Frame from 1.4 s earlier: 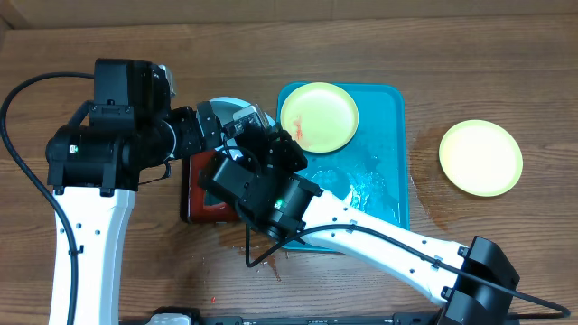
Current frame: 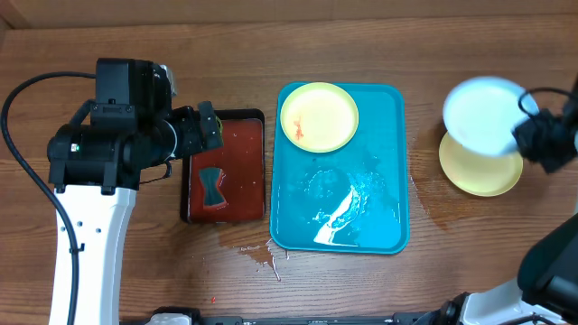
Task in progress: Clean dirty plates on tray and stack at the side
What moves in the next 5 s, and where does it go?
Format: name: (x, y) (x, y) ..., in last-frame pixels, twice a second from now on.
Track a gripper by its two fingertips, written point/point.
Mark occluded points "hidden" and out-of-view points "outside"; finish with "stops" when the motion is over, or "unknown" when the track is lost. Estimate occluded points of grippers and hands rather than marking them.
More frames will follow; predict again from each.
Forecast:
light blue plate: (489, 116) (463, 133) (457, 133) stops
yellow plate: (320, 117) (320, 117) (320, 117) (320, 117) (329, 125) (332, 146) (331, 172) (331, 178) stops
yellow plate: (480, 158) (462, 141) hidden hidden hidden hidden hidden hidden hidden hidden hidden
green and red sponge: (212, 188) (212, 188) (212, 188) (212, 188) (212, 188) (212, 188) (212, 188) (212, 188) (215, 190) (214, 178) (224, 159)
robot's left gripper: (170, 140)/(219, 124) (170, 140)/(219, 124) (170, 140)/(219, 124) (170, 140)/(219, 124) (170, 140)/(219, 124) (170, 140)/(219, 124) (180, 144)/(227, 129) (194, 185)/(224, 176) (215, 194)/(216, 194) (209, 173)/(209, 173) (212, 165)/(213, 165)
robot's right gripper: (519, 159)/(519, 159) (485, 149)/(495, 161) (418, 111)/(441, 120) (361, 113)/(382, 115) (363, 127)/(363, 127) (389, 141)/(389, 141) (371, 190)/(376, 192) (371, 170)/(381, 172) (383, 175)/(396, 178) (375, 175)/(389, 178) (367, 184)/(368, 184)

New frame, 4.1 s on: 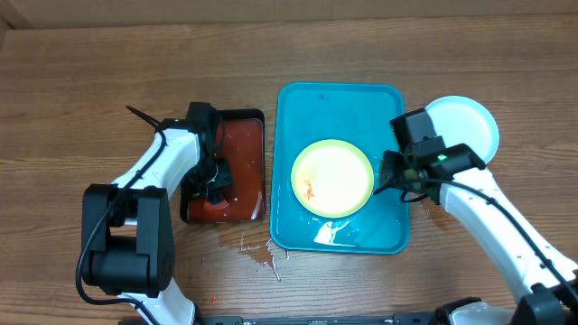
green and red sponge: (216, 190) (214, 175) (237, 153) (288, 134) (299, 169) (302, 180) (327, 192) (305, 184) (305, 166) (324, 181) (303, 194)
robot's left gripper: (215, 195)/(215, 195) (206, 167)/(207, 167) (216, 164)/(217, 164) (300, 139)/(300, 139) (308, 181)/(309, 181) (297, 179)/(297, 179) (337, 201)/(338, 201) (293, 194)/(293, 194) (296, 169)/(296, 169) (335, 188)/(335, 188) (300, 202)/(301, 202)
robot's right gripper: (390, 173)/(403, 176) (371, 176)/(386, 179) (365, 184)/(365, 184) (366, 185)/(366, 185) (366, 186)/(366, 186) stops

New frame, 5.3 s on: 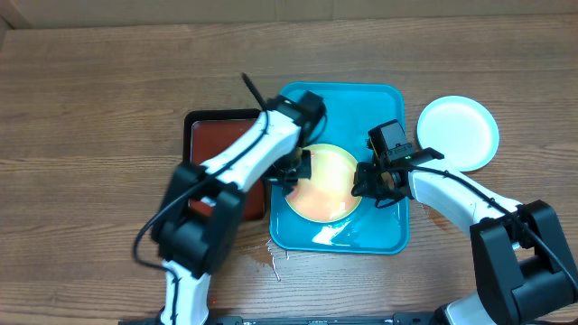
yellow plate: (322, 183) (322, 183) (305, 169) (278, 148) (249, 130) (239, 130) (238, 133) (238, 133) (238, 132) (307, 126) (411, 117)
green and red sponge: (292, 177) (232, 163) (214, 166) (217, 177) (219, 188) (219, 188) hidden hidden hidden hidden hidden
robot's left gripper: (284, 184)/(284, 184) (225, 157)/(226, 157) (211, 189)/(212, 189) (179, 164)/(216, 150) (152, 117)/(200, 94) (149, 126)/(198, 103) stops
robot's right gripper: (363, 189)/(363, 189) (363, 189)/(363, 189) (363, 189)/(363, 189) (377, 173)/(377, 173) (292, 120)/(292, 119) (284, 127)/(284, 127) (278, 133)/(278, 133) (277, 134)/(277, 134) (278, 133)/(278, 133) (298, 128)/(298, 128) (464, 105)/(464, 105)

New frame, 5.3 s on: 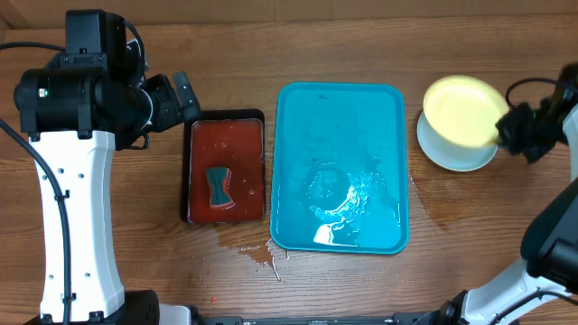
yellow plate: (466, 112) (457, 133) stops
robot's left gripper: (148, 126)/(197, 104) (148, 126)/(197, 103) (147, 126)/(197, 104) (147, 126)/(196, 104) (147, 126)/(196, 104) (147, 126)/(196, 104) (147, 126)/(196, 104) (139, 127)/(191, 107) (119, 112)/(180, 97) (121, 179)/(173, 164) (145, 191)/(191, 181)
robot's right gripper: (494, 145)/(494, 145) (461, 133)/(475, 149) (364, 152)/(404, 152) (395, 126)/(446, 114) (414, 189)/(462, 179) (403, 189)/(448, 177) stops

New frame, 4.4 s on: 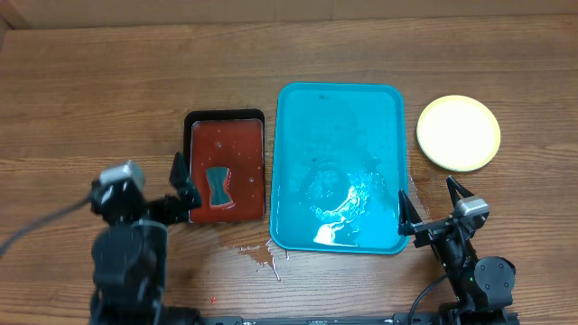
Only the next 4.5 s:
robot's left gripper: (123, 172)/(176, 157) (138, 189)/(186, 178) (152, 196)/(197, 186) stops

